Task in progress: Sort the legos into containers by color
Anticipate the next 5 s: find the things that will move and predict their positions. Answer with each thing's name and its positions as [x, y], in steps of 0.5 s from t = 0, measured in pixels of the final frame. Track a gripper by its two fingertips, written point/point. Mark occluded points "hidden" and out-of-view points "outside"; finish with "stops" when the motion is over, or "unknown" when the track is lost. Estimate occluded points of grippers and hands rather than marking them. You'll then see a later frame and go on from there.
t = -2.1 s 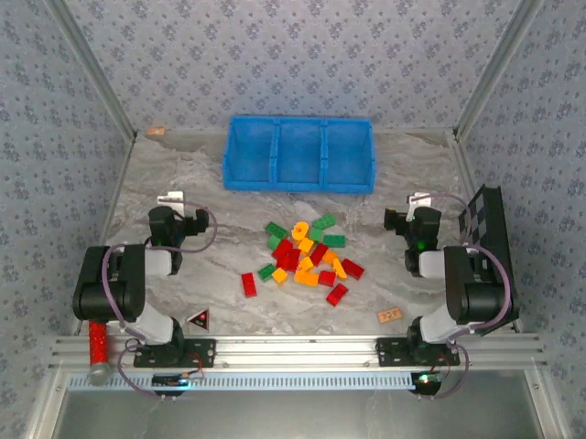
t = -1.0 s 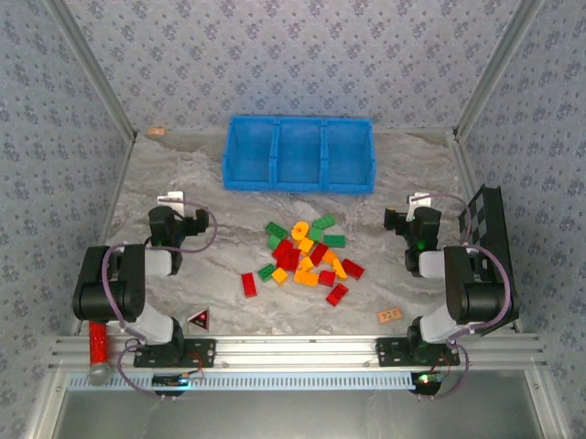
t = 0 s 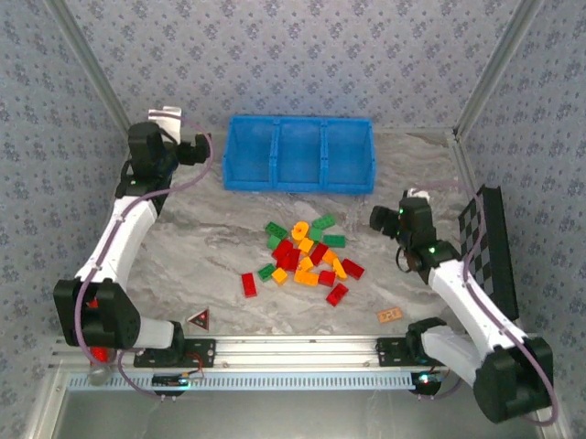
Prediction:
red rectangular brick: [337, 294] hidden hidden hidden hidden hidden hidden hidden hidden [350, 179] [350, 179]
robot's left gripper: [167, 131]/[203, 134] [187, 147]/[220, 151] [208, 147]/[240, 153] [207, 149]/[239, 156] [218, 167]/[248, 176] [202, 234]/[233, 230] [221, 282]/[250, 275] [244, 260]/[271, 268] [249, 263]/[268, 282] [254, 268]/[269, 287] [260, 270]/[267, 280]
robot's right gripper: [379, 211]/[407, 220] [346, 282]/[370, 291] [325, 291]/[348, 301] [327, 291]/[345, 300] [334, 297]/[344, 299] [345, 257]/[356, 258] [340, 171]/[350, 171] [339, 170]/[348, 169] [337, 168]/[345, 167] [334, 170]/[348, 168] [329, 172]/[345, 169]

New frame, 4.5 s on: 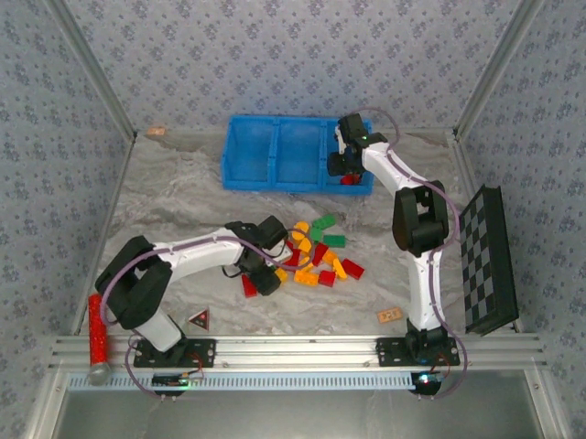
robot's left gripper: [254, 268]/[269, 287] [260, 270]/[267, 280] [262, 259]/[268, 265] [244, 193]/[253, 195] [246, 179]/[254, 179] [245, 177]/[257, 177] [238, 178]/[253, 178] [235, 225]/[252, 225] [255, 268]/[273, 267] [261, 250]/[280, 251] [261, 236]/[280, 240]
robot's right gripper: [334, 170]/[348, 168] [329, 172]/[345, 169] [330, 232]/[349, 228] [287, 273]/[305, 262] [271, 279]/[288, 267] [276, 279]/[289, 271] [280, 273]/[288, 268] [296, 206]/[305, 202] [287, 172]/[295, 168] stops

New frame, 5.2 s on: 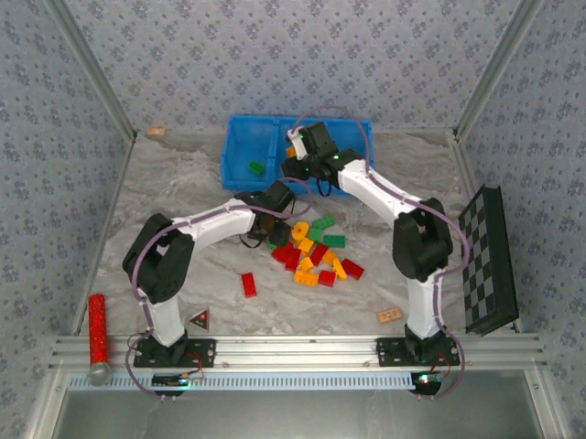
green square brick: [274, 242] [273, 243] [268, 246] [264, 238] hidden hidden [249, 174] [243, 173] hidden hidden [243, 173]
robot's left gripper: [263, 235]/[281, 239] [265, 237]/[281, 241] [270, 239]/[280, 241] [261, 236]/[270, 237] [241, 177]/[250, 176] [243, 167]/[252, 166] [243, 166]/[257, 165] [242, 167]/[257, 166] [242, 191]/[259, 191] [256, 221]/[273, 222] [291, 263]/[311, 267]
robot's right gripper: [288, 169]/[303, 162] [321, 191]/[339, 186] [346, 232]/[366, 230] [339, 269]/[359, 271] [335, 275]/[353, 284] [324, 278]/[344, 287] [314, 273]/[334, 280] [320, 277]/[335, 282] [322, 275]/[334, 278] [329, 269]/[341, 272] [352, 183]/[364, 185]

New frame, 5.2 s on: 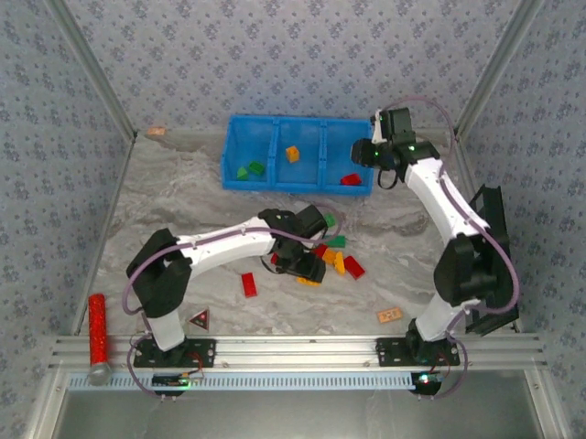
long yellow brick: [309, 278] [308, 278] [305, 278] [303, 276] [300, 272] [301, 231] [305, 182] [307, 169] [308, 172] [308, 176] [309, 177]
robot's left gripper: [296, 273]/[316, 278] [299, 274]/[320, 280] [298, 276]/[319, 282] [294, 279]/[314, 285] [295, 279]/[308, 282] [300, 233]/[307, 234] [302, 174]/[308, 174] [298, 163]/[303, 163] [297, 172]/[303, 171] [296, 173]/[306, 172] [282, 178]/[297, 178]
robot's right gripper: [356, 153]/[367, 155] [348, 155]/[359, 156] [341, 163]/[353, 163] [340, 166]/[354, 166] [347, 175]/[364, 175] [350, 245]/[367, 246] [346, 262]/[364, 264] [347, 262]/[365, 264] [348, 268]/[366, 269] [352, 274]/[364, 274] [352, 270]/[362, 269]

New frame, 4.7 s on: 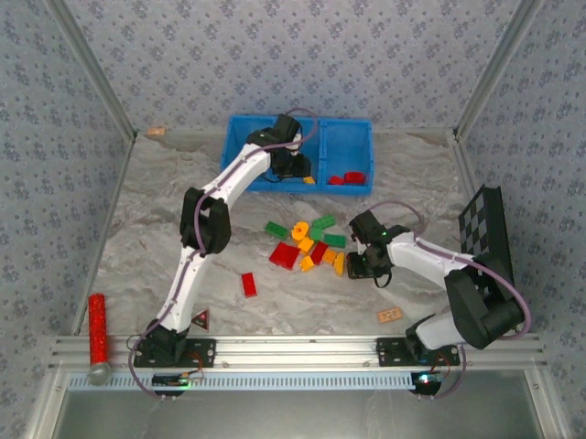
red rectangular brick: hidden hidden [347, 181] [344, 157] [340, 161] [335, 166] stops
robot's left gripper: [294, 175]/[305, 174] [266, 186]/[284, 185] [254, 231]/[273, 224] [262, 233]/[279, 221] [265, 238]/[282, 226] [268, 238]/[284, 226] [269, 240]/[278, 233] [268, 239]/[273, 236] [255, 192]/[261, 191] [240, 157]/[246, 155] [241, 170]/[248, 168]
robot's right gripper: [353, 274]/[363, 273] [351, 253]/[360, 252] [346, 184]/[355, 183] [345, 166]/[354, 165] [343, 169]/[353, 167] [340, 169]/[354, 167] [344, 177]/[360, 175] [338, 233]/[354, 231] [300, 249]/[318, 250] [274, 249]/[295, 249] [273, 254]/[294, 254]

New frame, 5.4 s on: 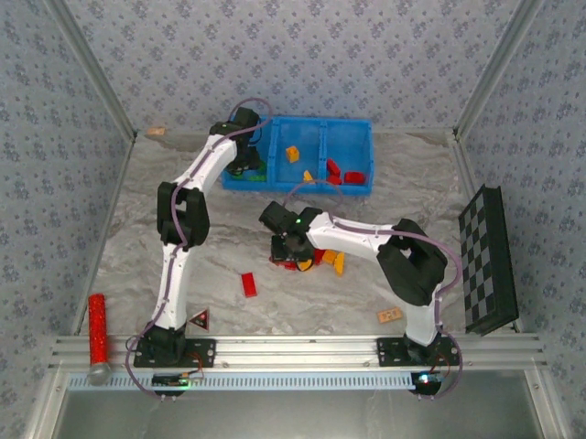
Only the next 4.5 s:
small red brick: [286, 261] hidden hidden hidden hidden hidden [350, 152] stops
yellow ring-shaped piece: hidden hidden [299, 230] [299, 231] [299, 232] [298, 233] [295, 229] [291, 200] [298, 165] [293, 170]
robot's left gripper: [239, 169]/[250, 167] [228, 174]/[241, 171] [249, 217]/[263, 217] [291, 226]/[305, 229] [294, 226]/[309, 231] [290, 228]/[305, 233] [292, 229]/[300, 231] [287, 188]/[297, 190] [289, 164]/[299, 164] [286, 168]/[296, 168]
robot's right gripper: [279, 257]/[294, 257] [287, 253]/[296, 252] [327, 201]/[336, 201] [345, 162]/[354, 163] [346, 162]/[355, 163] [340, 163]/[355, 164] [348, 173]/[365, 174] [349, 234]/[367, 237] [330, 249]/[347, 251] [318, 226]/[335, 227]

